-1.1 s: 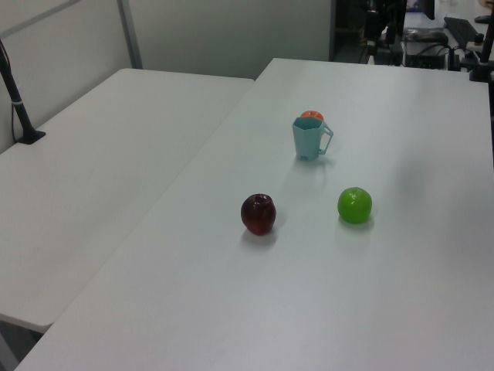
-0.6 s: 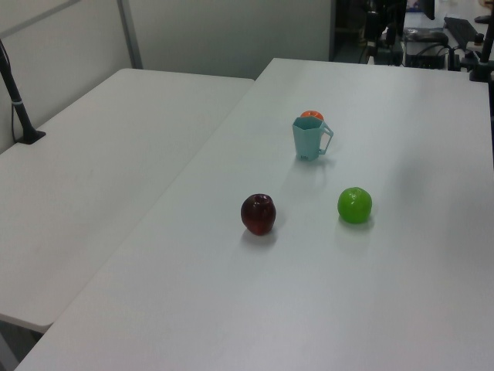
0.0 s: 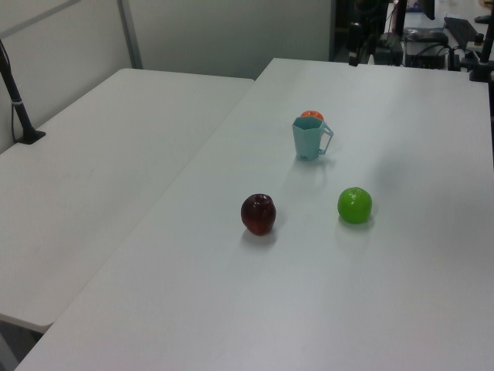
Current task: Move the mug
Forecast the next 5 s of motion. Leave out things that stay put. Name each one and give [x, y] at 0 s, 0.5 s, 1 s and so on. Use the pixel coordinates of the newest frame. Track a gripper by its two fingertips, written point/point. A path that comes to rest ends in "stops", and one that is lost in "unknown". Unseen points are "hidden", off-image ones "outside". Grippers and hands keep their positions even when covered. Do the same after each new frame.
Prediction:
teal mug: [310, 138] [310, 138] [310, 138] [310, 138] [310, 138] [310, 138] [305, 137] [303, 137] [304, 136] [317, 129] [342, 132]
gripper: [370, 55]/[354, 67] [354, 77]/[338, 89] [336, 111]/[324, 125] [335, 115]/[323, 129] [332, 121]/[321, 136] [329, 132]/[322, 141] [328, 135]/[324, 140] [327, 136]/[325, 140] [327, 136]/[325, 139] [341, 125]/[339, 128] [369, 128]/[366, 131]

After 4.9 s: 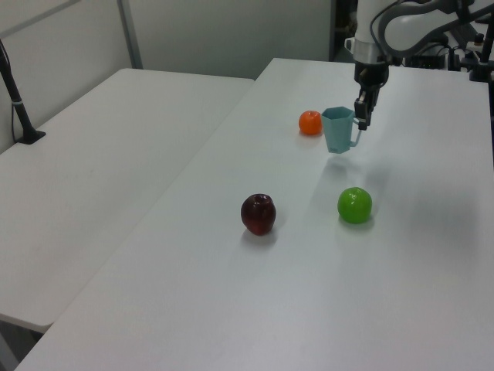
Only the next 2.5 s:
teal mug: [340, 130] [356, 143] [358, 144] stops
gripper: [365, 126]/[362, 129] [383, 137]/[381, 140] [385, 141]/[383, 144] [389, 136]/[382, 147] [386, 95]/[374, 109] [393, 51]/[378, 62]

